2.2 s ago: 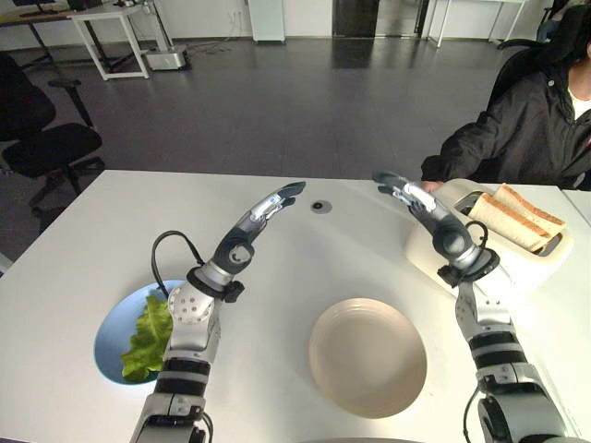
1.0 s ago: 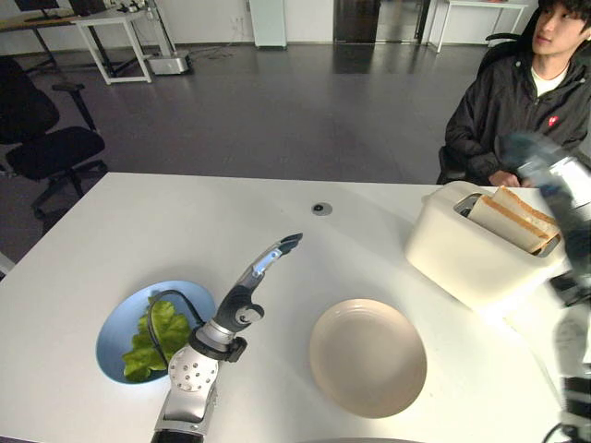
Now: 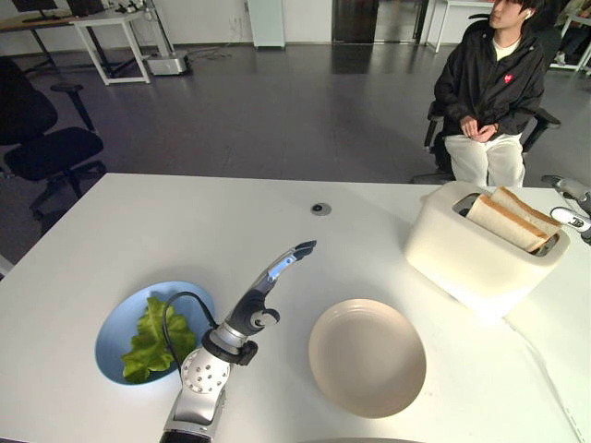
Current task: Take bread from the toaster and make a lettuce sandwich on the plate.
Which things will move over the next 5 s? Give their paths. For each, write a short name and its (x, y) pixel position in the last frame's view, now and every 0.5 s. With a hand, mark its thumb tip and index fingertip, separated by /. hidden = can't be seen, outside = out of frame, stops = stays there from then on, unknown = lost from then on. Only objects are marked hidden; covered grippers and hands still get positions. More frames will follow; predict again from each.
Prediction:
white bread slice: (523, 221) (523, 221) (523, 220) (523, 219) (532, 197) (522, 199) (438, 297) (383, 356) (373, 355) stops
green lettuce leaf: (157, 340) (157, 340) (157, 340) (157, 340) (157, 340) (157, 340) (157, 340) (158, 340) (160, 341) (165, 341) (173, 323)
beige plate: (368, 358) (368, 358) (368, 358) (368, 358) (368, 358) (368, 358) (368, 358) (372, 360) (383, 365) stops
left robot hand: (275, 318)/(315, 244) (275, 321)/(314, 246) (276, 321)/(315, 247) (276, 321)/(316, 247) (259, 314)/(299, 239) (238, 312)/(275, 239) (203, 331)/(221, 271) (178, 343)/(186, 295) (172, 344)/(180, 308) (171, 345)/(183, 318) (177, 328)/(192, 302)
right robot hand: (552, 213)/(544, 179) (537, 224)/(540, 201) (542, 227)/(544, 208) (548, 230)/(549, 215) (566, 200)/(568, 186) (560, 193)/(561, 181) (459, 274)/(448, 270) (388, 321)/(366, 317) (364, 315)/(332, 302) (370, 307)/(327, 286) (394, 345)/(348, 314)
human hand on the left: (476, 125)/(477, 136) (474, 120)/(474, 130) (482, 129)/(483, 139) (490, 141)/(491, 151) outside outside outside outside outside (510, 178)/(513, 186) (494, 166)/(495, 175)
human hand on the right: (481, 130)/(476, 138) (480, 125)/(474, 132) (489, 133)/(483, 141) (499, 145)/(493, 153) outside outside outside outside outside (519, 180)/(516, 187) (500, 168)/(496, 177)

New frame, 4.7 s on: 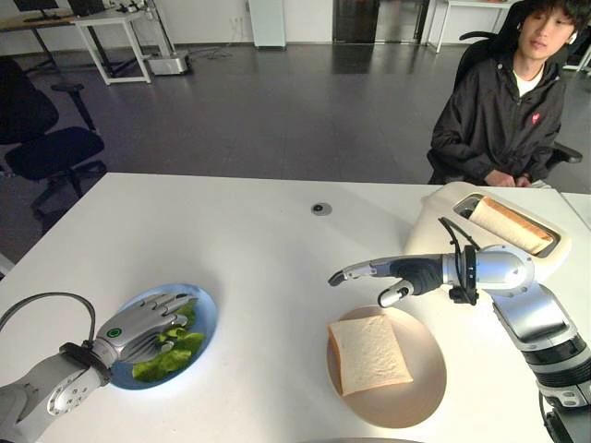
white bread slice: (507, 233) (507, 233) (507, 233) (507, 233) (507, 233) (507, 233) (507, 233) (505, 231) (515, 208) (460, 258) (397, 333)
green lettuce leaf: (167, 341) (176, 311) (230, 319) (311, 335) (357, 346) (367, 351) (373, 353) stops
left robot hand: (173, 346)/(187, 320) (180, 316)/(195, 290) (234, 324)/(250, 299) (314, 338)/(333, 315) (358, 354)/(381, 320) (366, 369)/(391, 315) (345, 348)/(372, 276) (277, 316)/(318, 237) (242, 301)/(287, 218) (266, 346)/(306, 243) (319, 411)/(364, 313)
right robot hand: (381, 303)/(333, 279) (402, 374)/(357, 337) (402, 380)/(362, 340) (422, 306)/(388, 261) (428, 259)/(398, 211) (417, 264)/(386, 217) (445, 246)/(415, 167) (491, 242)/(482, 196) (542, 213)/(550, 195) (487, 243)/(483, 227) (413, 306)/(399, 284)
human hand on the left: (510, 178)/(513, 186) (484, 158)/(483, 168) (469, 150)/(468, 160) (474, 152)/(474, 163) outside outside outside outside outside outside outside
human hand on the right: (519, 180)/(516, 187) (488, 160)/(482, 170) (473, 150)/(468, 161) (479, 152)/(474, 163) outside outside outside outside outside outside outside

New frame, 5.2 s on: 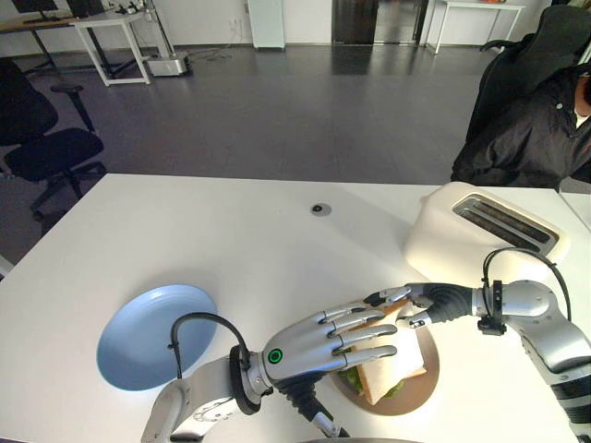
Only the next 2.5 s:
white bread slice: (380, 355) (387, 352) (375, 336) (358, 320) (353, 313) (345, 275)
white bread slice: (385, 351) (382, 342) (368, 328) (350, 314) (346, 308) (340, 270)
green lettuce leaf: (374, 355) (384, 345) (370, 330) (351, 316) (346, 310) (340, 272)
beige plate: (381, 356) (389, 353) (376, 336) (358, 320) (354, 313) (347, 275)
left robot hand: (346, 437)/(396, 351) (348, 433)/(389, 362) (341, 413)/(369, 348) (311, 370)/(330, 330) (302, 363)/(316, 341) (308, 330)/(318, 313)
right robot hand: (398, 322)/(385, 300) (387, 317)/(376, 296) (427, 275)/(380, 243) (451, 305)/(412, 281) (431, 361)/(416, 349) (391, 331)/(380, 321)

